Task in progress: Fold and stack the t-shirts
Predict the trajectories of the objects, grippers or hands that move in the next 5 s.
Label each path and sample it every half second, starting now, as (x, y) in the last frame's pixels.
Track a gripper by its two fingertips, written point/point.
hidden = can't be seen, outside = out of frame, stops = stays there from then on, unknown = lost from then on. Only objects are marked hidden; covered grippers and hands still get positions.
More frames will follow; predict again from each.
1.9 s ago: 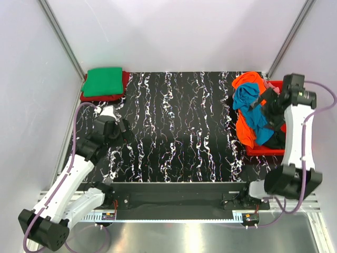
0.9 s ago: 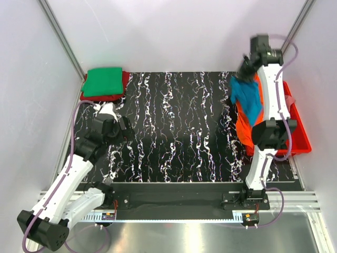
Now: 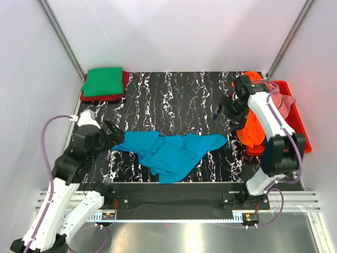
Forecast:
blue t-shirt: (170, 152) (170, 152) (170, 152) (169, 152) (167, 148) (169, 149) (170, 149) (169, 142) (148, 88) (155, 120) (160, 140)
robot's left gripper: (106, 140)/(124, 132) (122, 152)/(137, 147) (123, 148)/(138, 143) (119, 146)/(135, 140) (125, 132)/(140, 128) (140, 130)/(154, 130) (152, 129)/(161, 130) (150, 114)/(150, 114) (99, 69)/(99, 69) (110, 117)/(112, 116) (111, 132)/(125, 122)
robot's right gripper: (213, 121)/(229, 130) (193, 153)/(208, 157) (188, 153)/(198, 157) (190, 155)/(194, 156) (190, 134)/(190, 134) (198, 152)/(202, 152) (199, 152)/(201, 152) (202, 131)/(202, 131) (222, 88)/(222, 88) (224, 125)/(224, 125) (230, 131)/(230, 131)

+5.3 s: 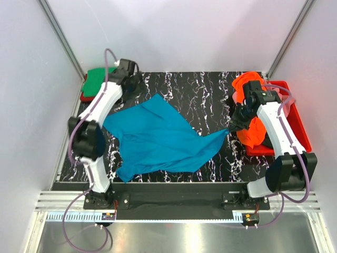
blue t-shirt: (160, 140) (160, 140) (160, 140) (160, 140) (159, 129) (155, 112) (158, 116) (164, 127) (163, 131) (165, 135) (167, 130)
robot's left gripper: (132, 98)/(145, 93) (147, 95)/(158, 91) (151, 97)/(160, 94) (159, 98)/(159, 97) (150, 92)/(150, 92) (101, 64)/(101, 64) (54, 91)/(54, 91) (77, 74)/(77, 74) (101, 97)/(113, 88) (114, 124)/(129, 115) (120, 132)/(133, 124)
robot's right gripper: (229, 131)/(229, 131) (227, 126)/(227, 126) (226, 127)/(226, 127) (226, 129)/(226, 129) (225, 119)/(225, 119) (231, 90)/(231, 90) (272, 92)/(272, 92) (254, 51)/(254, 51) (214, 72)/(228, 78) (197, 107)/(211, 114) (197, 109)/(210, 116)

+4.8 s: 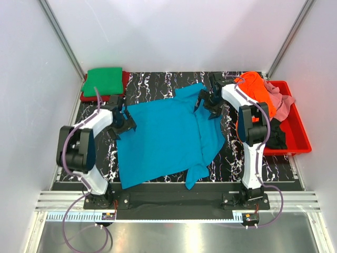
blue t-shirt: (165, 135) (169, 125) (169, 120) (169, 120) (169, 120) (169, 120) (169, 121) (171, 123) (171, 114) stops
robot's left gripper: (120, 138)/(134, 130) (117, 115)/(130, 109) (112, 107)/(126, 100) (112, 148)/(125, 138) (113, 157)/(124, 146) (112, 157)/(123, 147) (115, 148)/(115, 148) (112, 141)/(112, 141) (111, 124)/(122, 114) (107, 138)/(119, 128) (110, 140)/(121, 130)
robot's right gripper: (195, 112)/(209, 119) (199, 98)/(211, 105) (201, 91)/(215, 98) (207, 143)/(218, 151) (200, 152)/(208, 159) (202, 152)/(202, 152) (211, 149)/(211, 149) (216, 146)/(216, 146) (209, 112)/(220, 119) (215, 131)/(225, 138) (217, 131)/(224, 135)

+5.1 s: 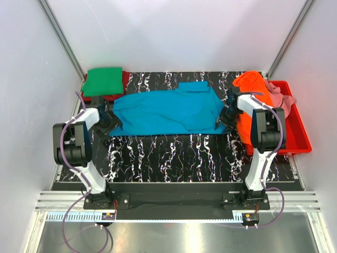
blue t-shirt: (171, 112) (170, 109) (170, 116) (170, 144) (170, 144) (170, 144) (170, 144) (170, 144) (172, 143) (171, 137) (169, 134)
robot's left gripper: (110, 138)/(121, 129) (116, 128)/(116, 128) (99, 118)/(99, 118) (100, 159)/(109, 147) (96, 149)/(108, 138) (101, 147)/(111, 137) (101, 144)/(111, 134) (98, 128)/(107, 121) (106, 123)/(109, 121) (109, 113)/(109, 113) (108, 111)/(108, 111)
robot's right gripper: (217, 130)/(223, 133) (219, 129)/(219, 129) (223, 130)/(223, 130) (215, 148)/(227, 157) (207, 100)/(218, 107) (195, 97)/(204, 101) (193, 101)/(193, 101) (201, 105)/(201, 105) (207, 102)/(207, 102) (207, 92)/(207, 92) (213, 101)/(213, 101)

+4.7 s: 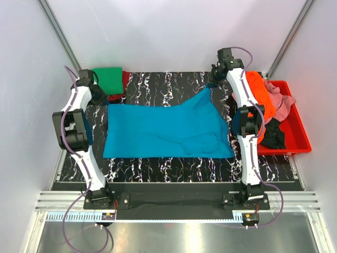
blue t-shirt: (170, 130) (169, 135) (169, 138) (168, 138) (168, 133) (170, 130) (170, 130) (170, 130) (170, 130) (171, 129) (174, 129)
robot's left gripper: (108, 103)/(108, 103) (102, 128)/(105, 126) (99, 138)/(109, 129) (114, 140)/(125, 134) (140, 156)/(151, 151) (158, 136)/(171, 131) (128, 151)/(141, 148) (124, 156)/(136, 153) (130, 165)/(138, 162) (135, 171)/(144, 168) (144, 170)/(146, 169)
robot's right gripper: (207, 87)/(207, 87) (219, 116)/(226, 119) (215, 125)/(227, 131) (201, 143)/(212, 149) (182, 97)/(192, 105) (185, 93)/(198, 101) (180, 157)/(194, 163) (160, 176)/(170, 180) (167, 179)/(169, 180) (171, 179)/(171, 179) (175, 178)/(175, 178)

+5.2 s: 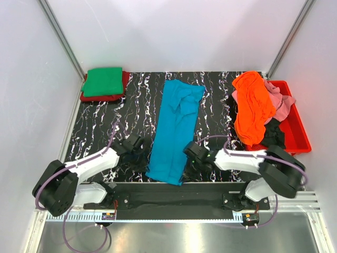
blue t-shirt: (175, 130) (179, 124) (181, 120) (181, 118) stops
robot's left gripper: (148, 170)/(148, 170) (156, 155)/(156, 155) (164, 133)/(164, 133) (166, 129)/(166, 129) (165, 124)/(166, 123) (154, 119)/(161, 114) (145, 132)/(152, 128) (143, 134)/(150, 129) (143, 133)/(154, 127) (148, 142)/(159, 137) (152, 143)/(162, 139)
robot's right gripper: (181, 181)/(181, 181) (187, 171)/(187, 171) (193, 143)/(193, 143) (195, 137)/(195, 137) (195, 130)/(196, 131) (196, 114)/(206, 119) (183, 135)/(192, 136) (184, 134)/(192, 134) (190, 108)/(199, 110) (193, 146)/(201, 150) (191, 149)/(194, 150)

